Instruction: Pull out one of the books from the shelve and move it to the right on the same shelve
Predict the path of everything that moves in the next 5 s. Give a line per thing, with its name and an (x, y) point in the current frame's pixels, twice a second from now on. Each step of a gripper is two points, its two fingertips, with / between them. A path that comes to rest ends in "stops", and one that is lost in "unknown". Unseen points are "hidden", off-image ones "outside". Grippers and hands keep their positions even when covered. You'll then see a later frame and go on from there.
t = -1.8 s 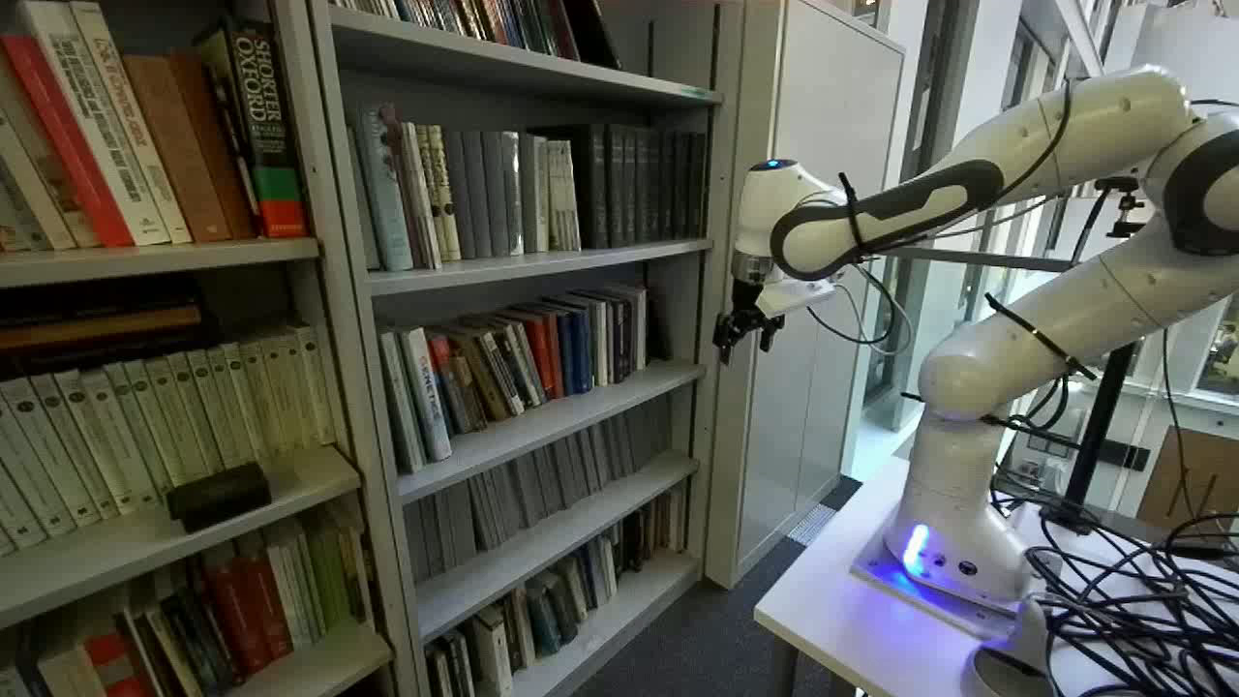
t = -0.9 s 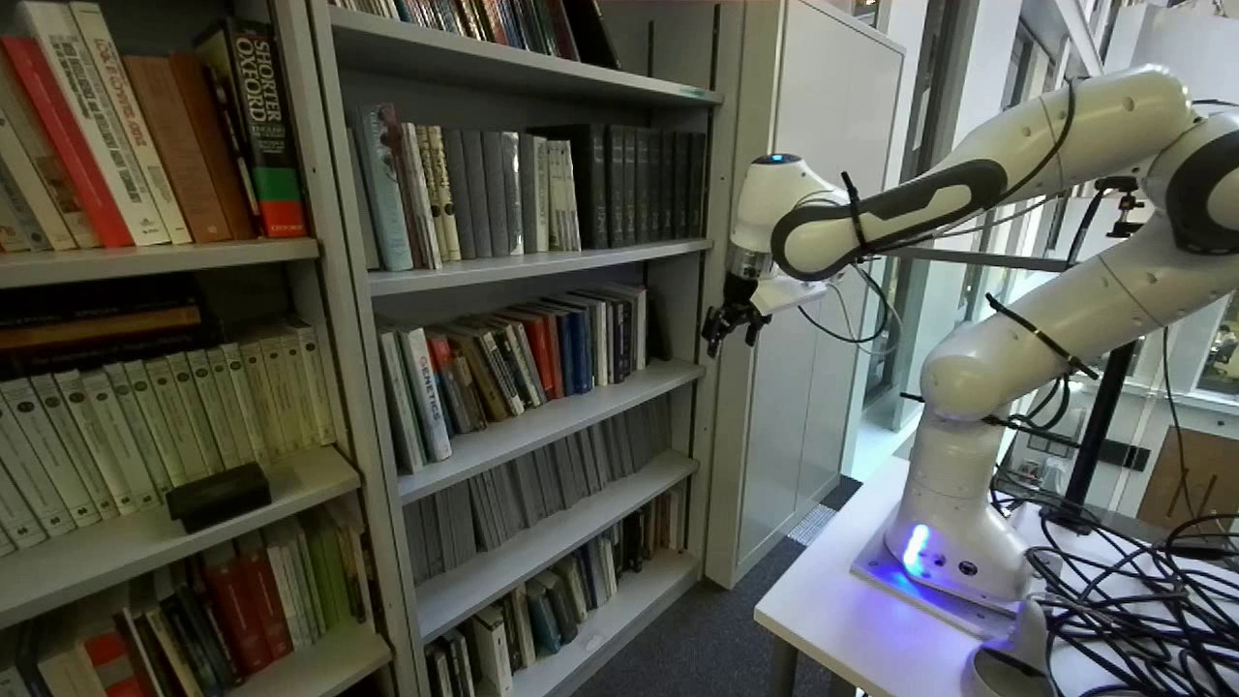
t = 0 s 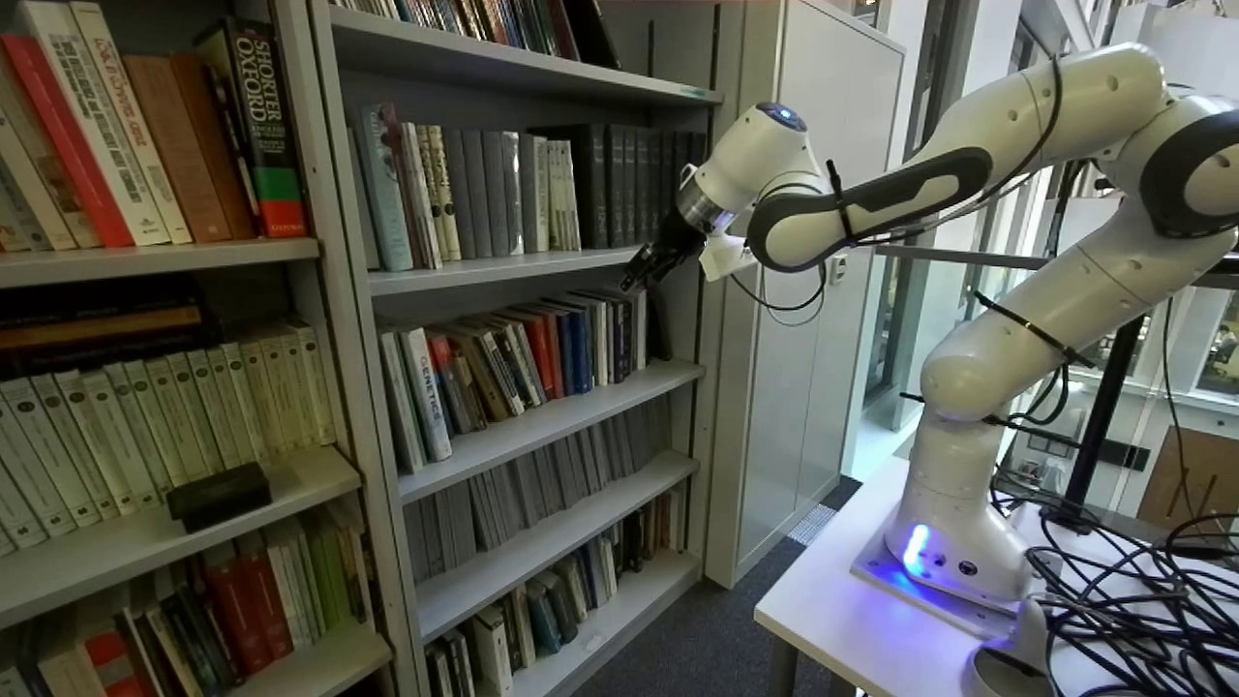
gripper: (653, 277)/(622, 288) (652, 277)/(622, 289) (618, 260)/(588, 273) (584, 244)/(554, 257) (584, 247)/(554, 260) (561, 230)/(531, 241) (522, 208)/(492, 219) (504, 201)/(469, 211) (490, 209)/(451, 218) (496, 198)/(456, 206) (487, 195)/(445, 203)

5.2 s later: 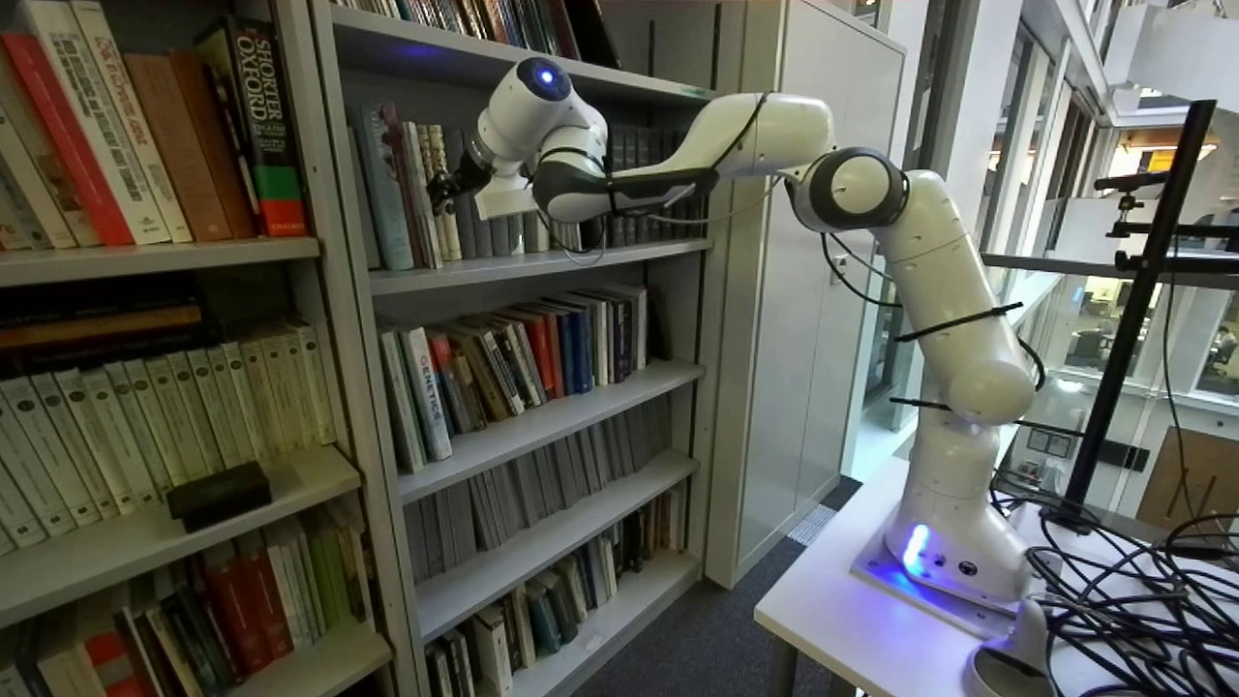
gripper: (480, 197)/(438, 203) (468, 193)/(425, 197) (467, 187)/(424, 189) (470, 178)/(427, 179) (480, 175)/(438, 177) (485, 175)/(443, 176) (454, 187)/(411, 188) (442, 180)/(399, 182) (452, 189)/(411, 195) (456, 201)/(416, 209) (451, 207)/(420, 213)

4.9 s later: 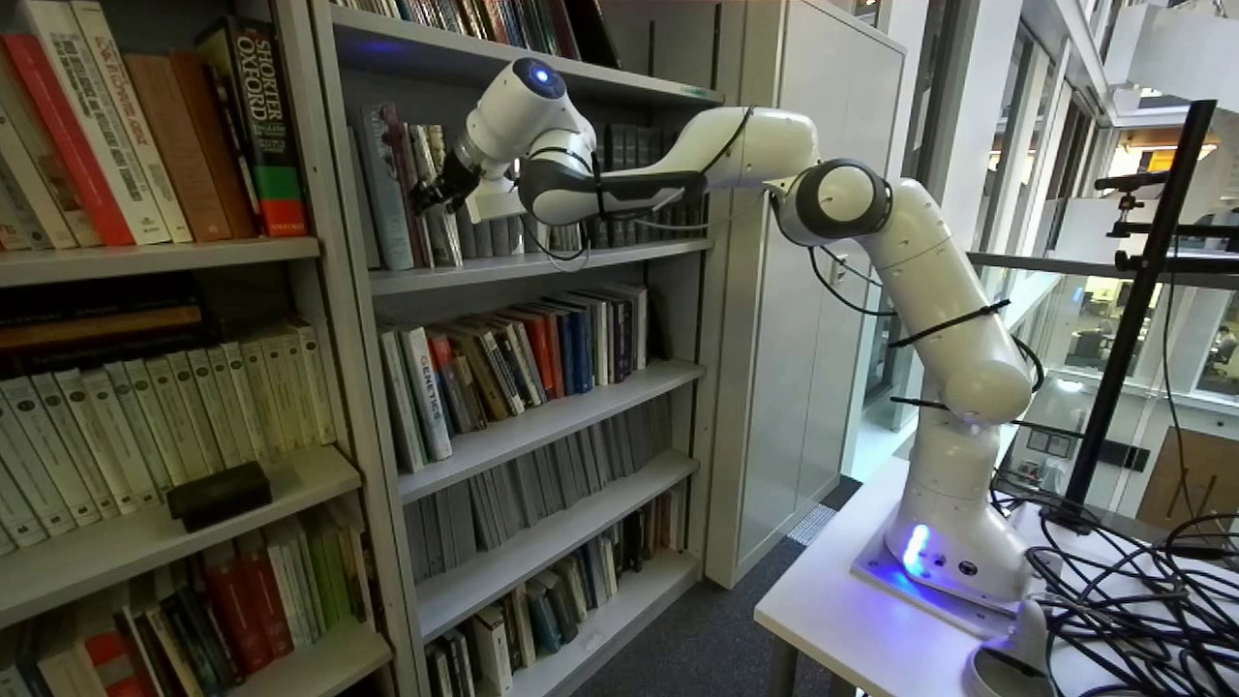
gripper: (454, 205)/(418, 212) (449, 207)/(421, 211) (461, 191)/(419, 198) (459, 204)/(417, 213) (452, 216)/(410, 226) (448, 221)/(408, 229) (434, 225)/(412, 229) (439, 220)/(409, 225) (438, 223)/(408, 228) (430, 221)/(401, 227) (424, 217)/(403, 221)

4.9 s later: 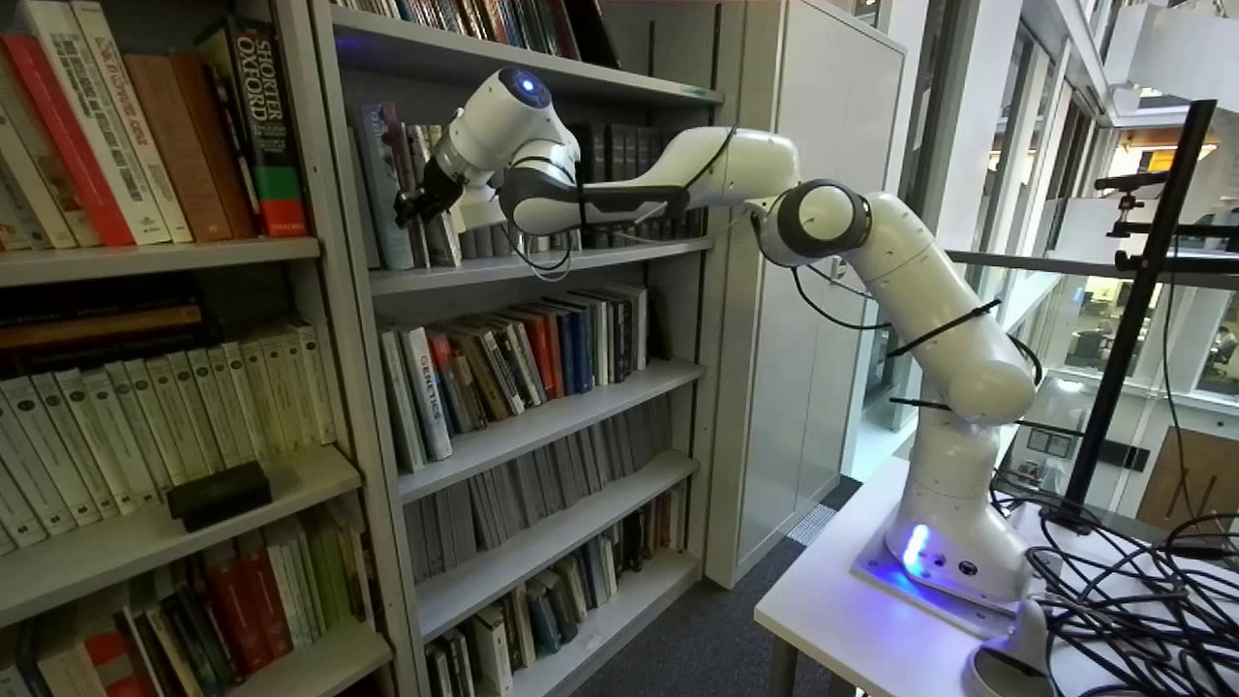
thin white paperback book: (416, 196) (416, 196) (415, 196) (414, 196) (414, 196) (414, 196) (424, 196) (428, 196) (424, 196) (429, 196) (447, 196)
gripper: (425, 217)/(401, 222) (420, 216)/(420, 216) (424, 213)/(415, 215) (437, 202)/(405, 209) (447, 192)/(406, 201) (449, 190)/(412, 199) (438, 194)/(424, 198) (432, 197)/(429, 198) (425, 200)/(422, 200) (444, 201)/(441, 202) (477, 202)/(474, 202)

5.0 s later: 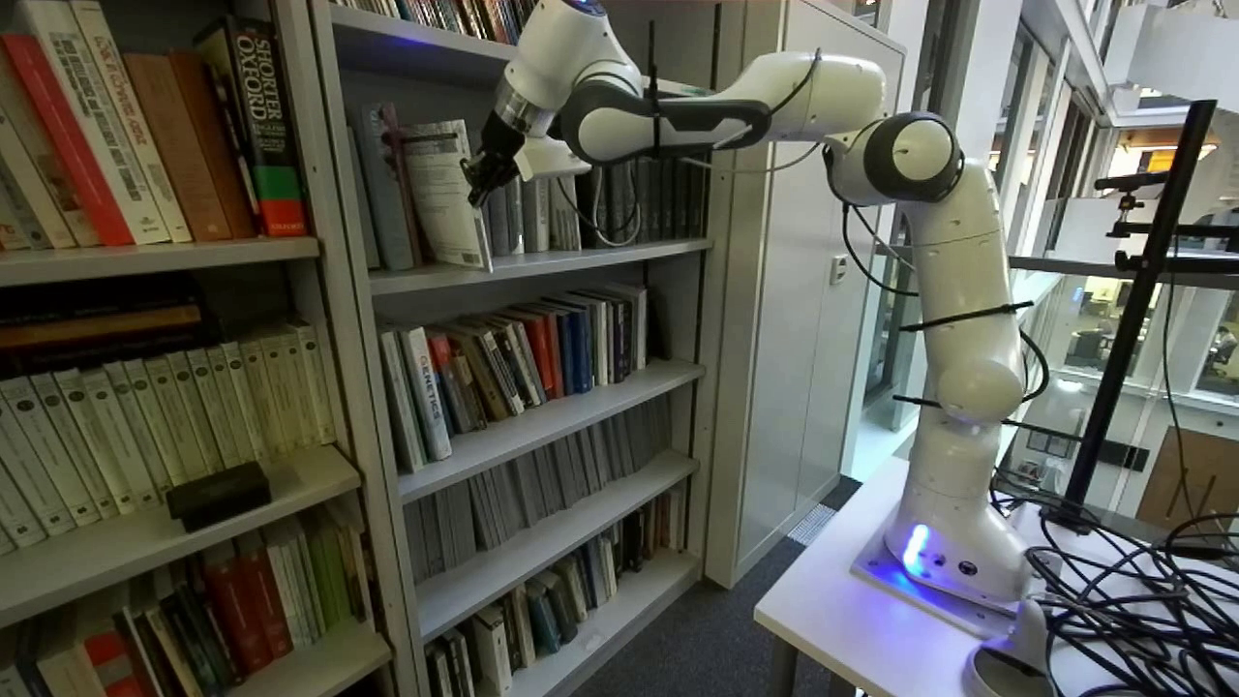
thin white paperback book: (447, 196) (458, 196) (481, 196) (508, 196) (537, 195) (555, 194) (567, 191) (582, 189) (582, 189) (564, 190) (570, 190)
gripper: (477, 202)/(474, 202) (496, 204)/(493, 204) (521, 199)/(518, 200) (545, 197)/(541, 198) (560, 199)/(556, 199) (571, 196)/(568, 197) (581, 192)/(578, 192) (598, 186)/(595, 187) (595, 191)/(592, 192) (572, 195)/(569, 195) (579, 192)/(576, 193)

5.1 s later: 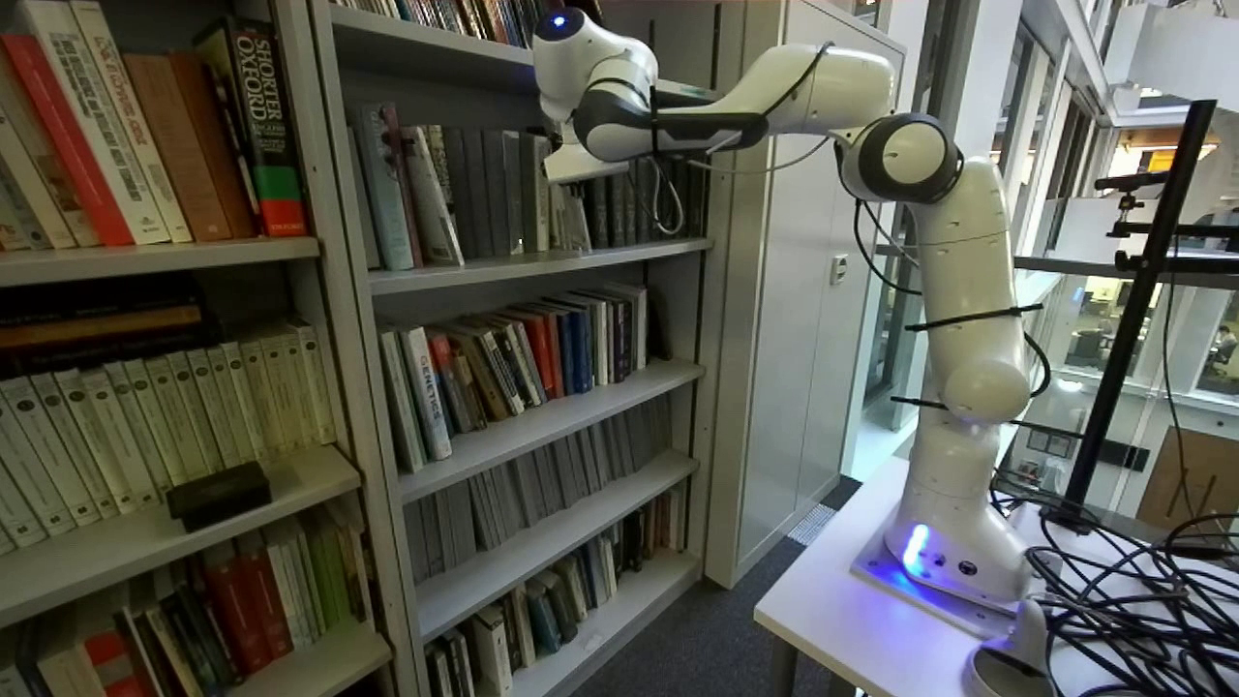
thin white paperback book: (571, 190) (573, 190) (573, 191) (573, 191) (587, 189) (602, 186) (608, 186) (619, 187) (639, 183) hidden hidden
gripper: (581, 192)/(578, 193) (585, 195)/(582, 196) (585, 195)/(582, 196) (584, 199)/(581, 200) (599, 194)/(596, 194) (616, 184)/(613, 184) (625, 184)/(622, 185) (641, 187)/(638, 188) (647, 182)/(644, 182) (640, 180)/(637, 180) (623, 184)/(620, 184)

